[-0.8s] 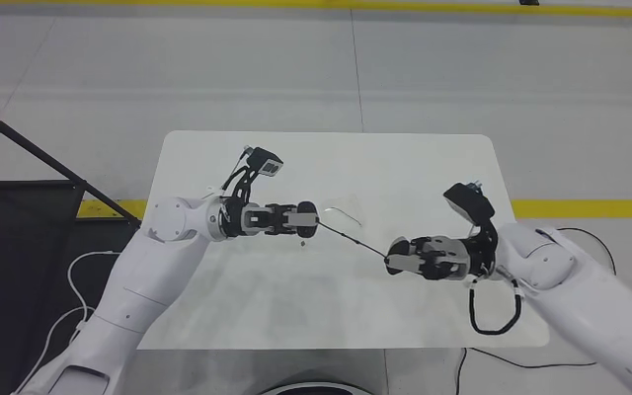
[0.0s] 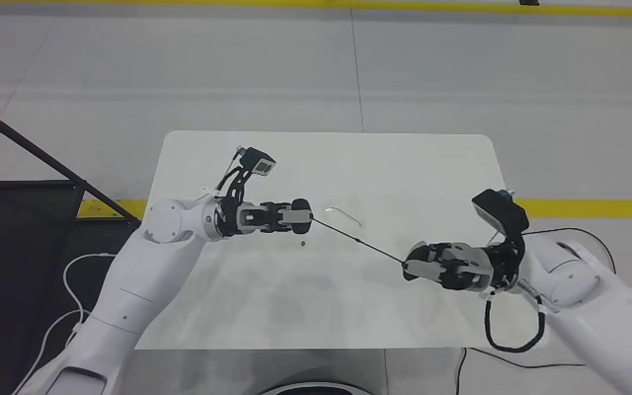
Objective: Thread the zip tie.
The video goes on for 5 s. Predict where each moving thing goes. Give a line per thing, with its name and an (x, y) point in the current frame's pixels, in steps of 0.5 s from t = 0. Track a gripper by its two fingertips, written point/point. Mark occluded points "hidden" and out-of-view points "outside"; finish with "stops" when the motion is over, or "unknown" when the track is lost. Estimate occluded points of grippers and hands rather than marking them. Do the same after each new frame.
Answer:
black zip tie: (357, 240) (358, 241) (366, 232) (359, 192) (365, 194) (375, 204) (347, 205) (342, 211) (339, 217) stops
robot's left gripper: (314, 214)/(314, 214) (314, 217)/(314, 217) (307, 197)/(293, 203) (280, 181)/(278, 190) (281, 181)/(280, 189) (282, 181)/(282, 188) (282, 181)/(282, 188) (282, 181)/(282, 188) (282, 181)/(282, 188) (282, 181)/(282, 188) (274, 175)/(276, 184)
robot's right gripper: (403, 265)/(403, 264) (405, 265)/(405, 264) (401, 250)/(401, 249) (380, 206)/(380, 205) (383, 210)/(383, 210) (400, 219)/(401, 219) (366, 215)/(366, 215) (355, 223)/(355, 223) (348, 228)/(349, 225) (341, 241)/(354, 220) (337, 230)/(392, 198)

